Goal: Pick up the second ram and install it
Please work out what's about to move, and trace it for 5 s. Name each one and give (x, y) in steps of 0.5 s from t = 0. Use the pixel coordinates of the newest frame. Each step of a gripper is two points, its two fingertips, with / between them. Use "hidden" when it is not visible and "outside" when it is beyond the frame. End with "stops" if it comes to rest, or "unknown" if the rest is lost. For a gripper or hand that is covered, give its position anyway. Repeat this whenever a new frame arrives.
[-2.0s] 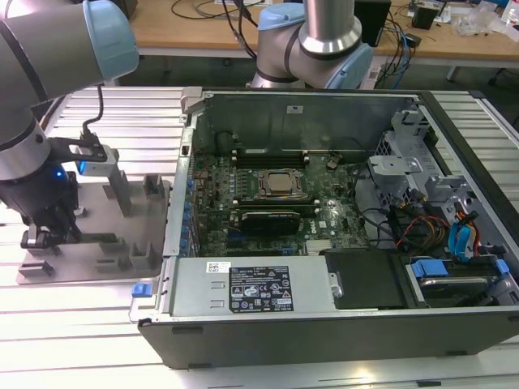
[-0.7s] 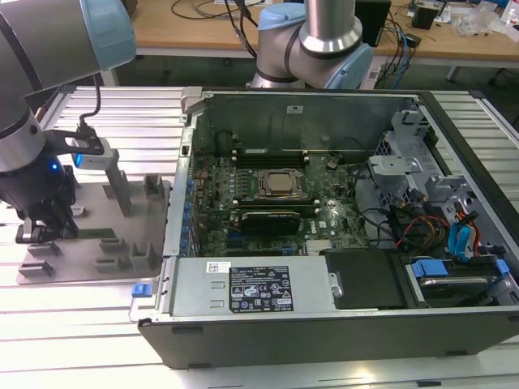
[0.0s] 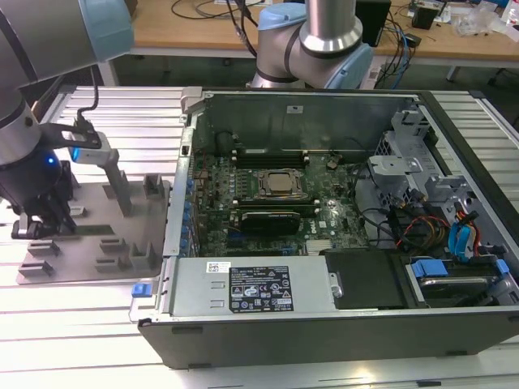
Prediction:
green RAM stick: (69, 231) (67, 228) (64, 224) (58, 217) (53, 210) (47, 203) (41, 196) (36, 189) (28, 178) (18, 165) (8, 148)
gripper: (65, 233)/(65, 233) (64, 230)/(64, 231) (62, 226)/(62, 226) (58, 219)/(58, 220) (52, 209)/(52, 210) (48, 201)/(48, 201) (44, 193)/(44, 194) (40, 187)/(40, 187) (34, 176)/(34, 177) (29, 167)/(29, 167) (21, 151)/(20, 152)

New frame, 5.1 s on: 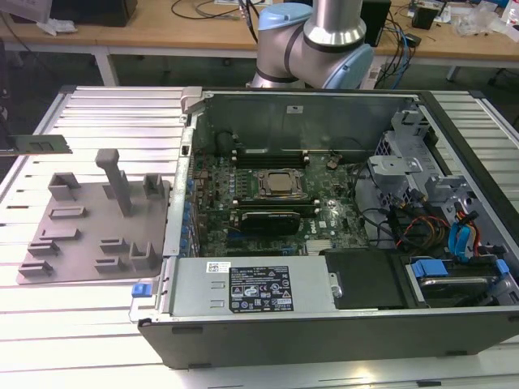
green RAM stick: (6, 145) (6, 145) (26, 145) (49, 145) (71, 144) (93, 144) (115, 144) (136, 144) (158, 144) (180, 144) (203, 144)
gripper: (16, 143)/(16, 144) (16, 142)/(15, 142) (33, 142)/(33, 142) (58, 142)/(58, 142) (83, 142)/(83, 142) (100, 142)/(100, 142) (121, 142)/(121, 142) (145, 142)/(145, 142) (166, 142)/(166, 142) (190, 142)/(190, 142) (214, 142)/(214, 142)

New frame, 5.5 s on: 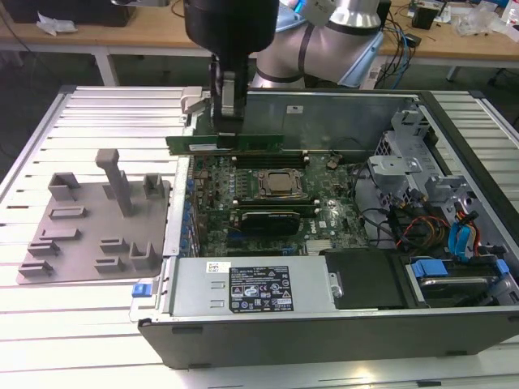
green RAM stick: (225, 144) (247, 144) (270, 144) (292, 143) (304, 144) (310, 145) (323, 145) (341, 146) (334, 148) (327, 150) (320, 152)
gripper: (232, 142)/(232, 142) (253, 142)/(253, 142) (277, 142)/(277, 142) (295, 142)/(295, 142) (306, 141)/(306, 142) (311, 142)/(311, 142) (324, 143)/(324, 143) (342, 143)/(342, 144) (346, 147)/(346, 148) (326, 146)/(326, 146) (319, 148)/(319, 148)

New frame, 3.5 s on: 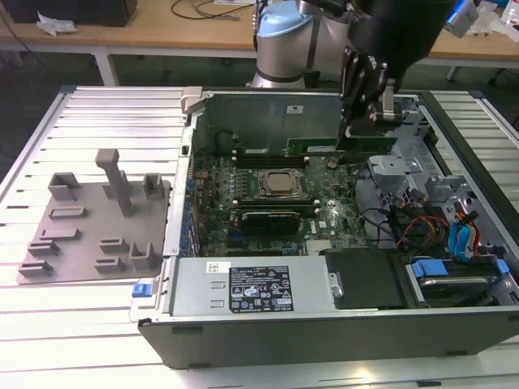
green RAM stick: (341, 146) (334, 148) (327, 150) (320, 152) (314, 154) (312, 157) (309, 160) (305, 162) stops
gripper: (342, 143)/(342, 144) (346, 147)/(346, 148) (326, 146)/(326, 146) (319, 148)/(319, 148) (315, 151)/(315, 152) (313, 155)/(313, 155) (311, 160)/(311, 160) (305, 161)/(305, 161) stops

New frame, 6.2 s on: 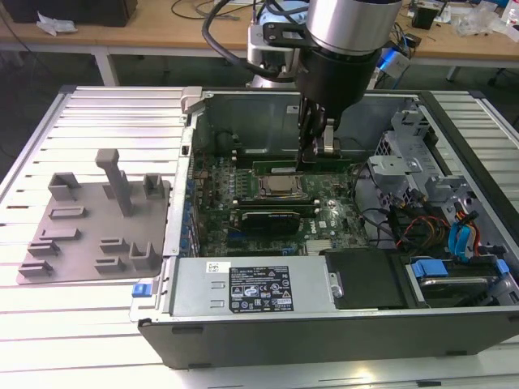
green RAM stick: (302, 167) (301, 170) (300, 172) (298, 175) (297, 177) (295, 175) (294, 174) (293, 176) (292, 179) (292, 183) (291, 185)
gripper: (303, 167)/(303, 167) (302, 171)/(302, 171) (301, 175)/(301, 175) (300, 179)/(300, 180) (298, 177)/(298, 178) (296, 176)/(297, 177) (295, 175)/(295, 176) (294, 174)/(294, 174) (293, 179)/(293, 179) (292, 183)/(292, 183) (291, 186)/(291, 186)

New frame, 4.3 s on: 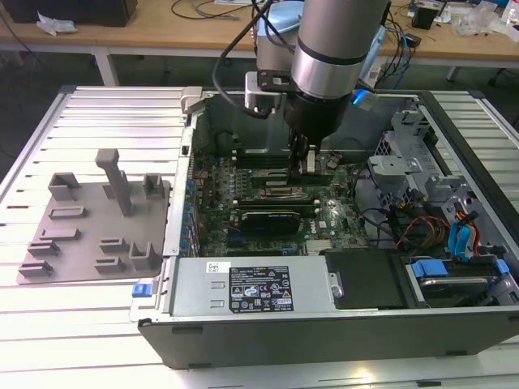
green RAM stick: (292, 182) (291, 184) (289, 186) (287, 186) (284, 189) (282, 192) (279, 195) stops
gripper: (292, 181)/(292, 181) (292, 185)/(292, 185) (290, 186)/(290, 187) (287, 187)/(287, 187) (282, 191)/(282, 192) (279, 196)/(279, 196) (277, 198)/(277, 198) stops

